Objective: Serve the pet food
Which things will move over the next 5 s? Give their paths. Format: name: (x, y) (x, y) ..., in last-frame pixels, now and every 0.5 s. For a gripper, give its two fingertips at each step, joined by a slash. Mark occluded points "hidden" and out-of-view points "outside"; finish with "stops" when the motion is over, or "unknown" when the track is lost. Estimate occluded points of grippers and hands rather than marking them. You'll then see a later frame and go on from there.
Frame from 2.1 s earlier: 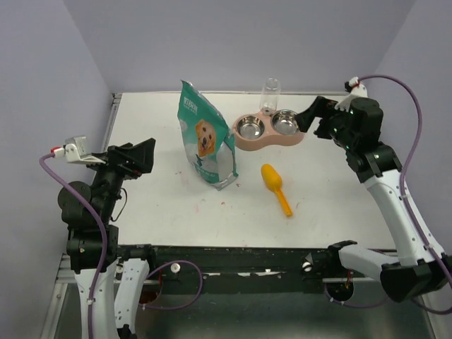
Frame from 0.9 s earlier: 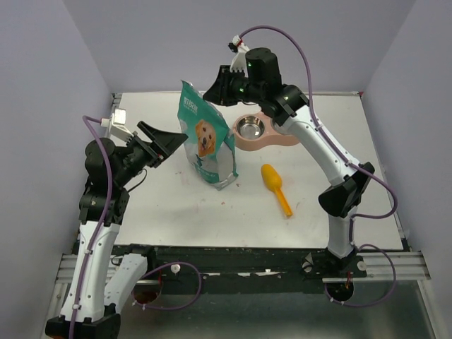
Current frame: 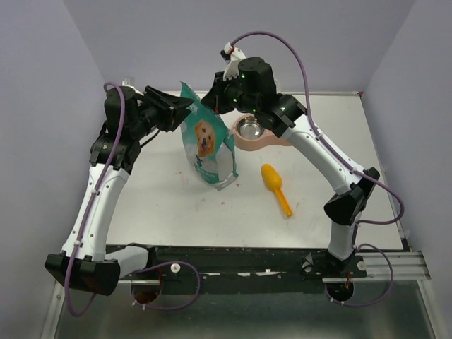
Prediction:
robot's left gripper: (190, 109)/(192, 100) (195, 107)/(197, 99) (198, 108)/(200, 102) (195, 109)/(198, 99) (197, 108)/(198, 104) (196, 109)/(199, 101) (198, 106)/(199, 102) (199, 103)/(199, 103) (198, 104)/(198, 104) (197, 103)/(197, 103) (193, 112)/(198, 101)

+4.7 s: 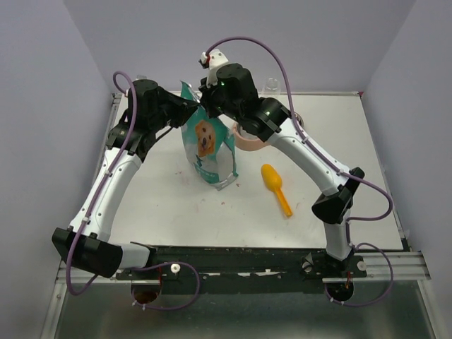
robot's left gripper: (197, 106)/(198, 103) (194, 109)/(197, 102) (197, 103)/(197, 103) (197, 104)/(197, 104) (195, 105)/(195, 105) (196, 103)/(196, 103) (197, 96)/(197, 96) (189, 100)/(195, 91) (194, 114)/(197, 108) (193, 118)/(198, 107) (187, 121)/(192, 109)

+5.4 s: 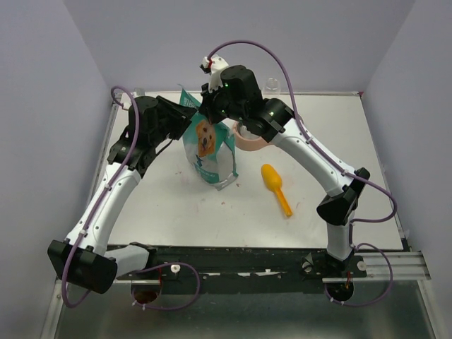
robot's left gripper: (190, 120)/(195, 110) (189, 117)/(194, 107) (190, 117)/(195, 106) (190, 115)/(195, 104) (193, 110)/(196, 104) (198, 106)/(198, 106) (198, 107)/(198, 107) (198, 112)/(198, 112) stops
robot's right gripper: (200, 109)/(200, 109) (200, 108)/(200, 108) (200, 108)/(200, 108) (200, 108)/(200, 108) (200, 108)/(200, 108) (200, 109)/(200, 109) (200, 110)/(200, 110) (206, 104)/(206, 104) (208, 101)/(208, 101) (202, 106)/(204, 105) (204, 107)/(204, 106)

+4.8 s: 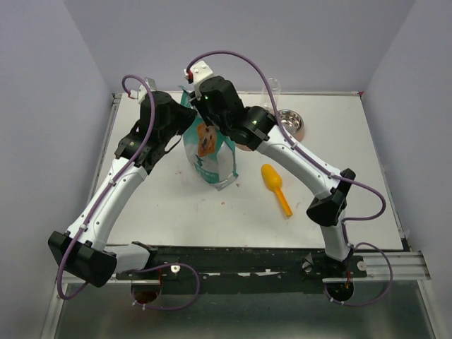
teal pet food bag: (208, 141) (208, 141) (208, 141) (208, 141) (207, 142) (204, 147) (194, 157) (189, 159) stops
robot's left gripper: (195, 111)/(195, 111) (196, 111)/(196, 111) (200, 111)/(202, 109) (202, 112)/(202, 112) (191, 119)/(191, 119) (183, 130)/(183, 130) (167, 127)/(167, 127) (170, 126)/(170, 126) (162, 125)/(173, 123) (159, 131)/(172, 129) (170, 135)/(170, 135)
robot's right gripper: (203, 107)/(208, 104) (205, 107)/(205, 107) (203, 107)/(203, 107) (204, 107)/(204, 107) (216, 94)/(216, 94) (217, 96)/(217, 96) (209, 109)/(209, 109) (207, 114)/(207, 114) (200, 118)/(200, 118) stops

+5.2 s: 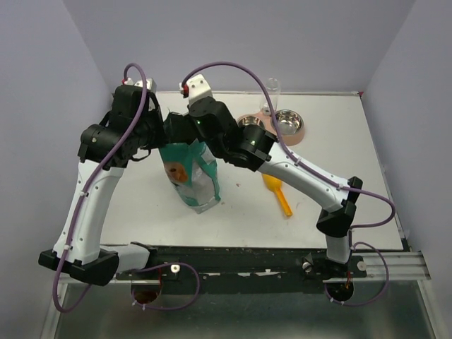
teal pet food bag: (189, 162) (189, 161) (204, 159) (207, 161) (201, 161) (193, 155) (193, 151) (201, 156) (206, 161) stops
robot's left gripper: (164, 136)/(164, 136) (172, 125)/(172, 125) (199, 122)/(199, 122) (200, 121)/(200, 121) (191, 123)/(191, 123) (181, 112)/(181, 112) (183, 109)/(183, 109) (218, 122)/(218, 122) (233, 141)/(233, 141) (229, 138)/(229, 138) (226, 136)/(226, 136)
robot's right gripper: (199, 117)/(199, 117) (203, 124)/(203, 124) (220, 132)/(225, 131) (213, 126)/(240, 118) (198, 125)/(214, 120) (201, 134)/(218, 127) (204, 132)/(208, 131) (222, 153)/(239, 148) (238, 174)/(250, 172) (225, 167)/(243, 162) (254, 134)/(278, 130)

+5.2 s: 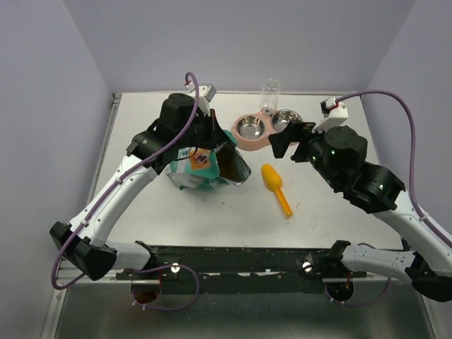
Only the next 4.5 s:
teal pet food bag: (208, 162) (214, 154) (217, 151) (202, 151) (195, 151) stops
robot's left gripper: (227, 136)/(227, 136) (226, 116)/(226, 116) (228, 120)/(228, 120) (222, 123)/(222, 123) (213, 128)/(213, 128) (213, 130)/(213, 130) (217, 133)/(217, 133) (218, 130)/(218, 130) stops
robot's right gripper: (271, 134)/(297, 135) (261, 154)/(280, 158) (236, 173)/(239, 175) (206, 172)/(207, 174) (203, 169)/(207, 173) (238, 169)/(250, 171) (276, 194)/(295, 193) (275, 202)/(292, 199) (277, 202)/(283, 200) (261, 203)/(265, 203)

